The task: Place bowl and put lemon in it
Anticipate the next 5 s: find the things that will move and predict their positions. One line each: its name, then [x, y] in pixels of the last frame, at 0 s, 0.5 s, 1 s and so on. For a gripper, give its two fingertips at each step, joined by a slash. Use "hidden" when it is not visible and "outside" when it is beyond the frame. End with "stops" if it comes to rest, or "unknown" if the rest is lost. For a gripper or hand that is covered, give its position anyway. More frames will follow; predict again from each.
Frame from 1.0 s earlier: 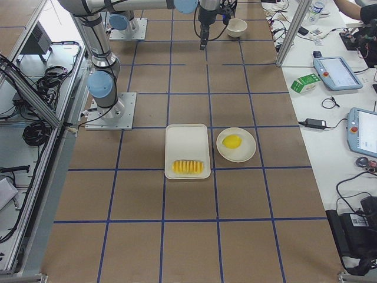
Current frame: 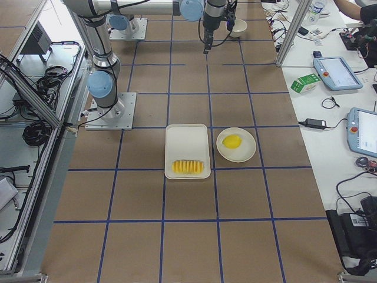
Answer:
yellow lemon: [232, 141] [232, 141] [232, 141] [232, 141] [232, 141] [232, 141] [232, 141] [232, 141] [232, 137] [234, 123] [236, 109]
right gripper: [206, 54]/[206, 50] [217, 78]/[217, 73] [228, 101]/[227, 95] [231, 117]/[230, 111] [235, 133]/[234, 126] [237, 145]/[236, 137] [236, 148]/[235, 139] [235, 149]/[233, 140] [234, 143]/[233, 136] [236, 128]/[235, 121] [238, 113]/[237, 107]

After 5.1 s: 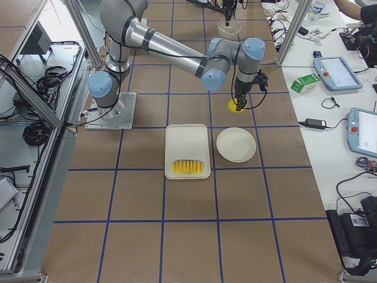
yellow lemon: [236, 106] [236, 94] [234, 82] [231, 68] [226, 58] [220, 54] [214, 51] [211, 52] [209, 55] [207, 58] [207, 58]
white bowl: [229, 28] hidden hidden hidden [207, 58] stops
right gripper: [239, 111]/[237, 104] [237, 99]/[237, 93] [235, 86]/[235, 81] [231, 72]/[231, 66] [226, 62]/[226, 57] [220, 58]/[220, 53] [214, 55]/[214, 50] [212, 54]/[212, 49] [213, 54]/[212, 49] [213, 54]/[213, 49] [210, 55]/[210, 51]
left gripper: [227, 26]/[227, 24] [216, 36]/[216, 34] [208, 44]/[208, 41] [209, 48]/[209, 45] [209, 51]/[209, 47] outside outside outside outside outside outside

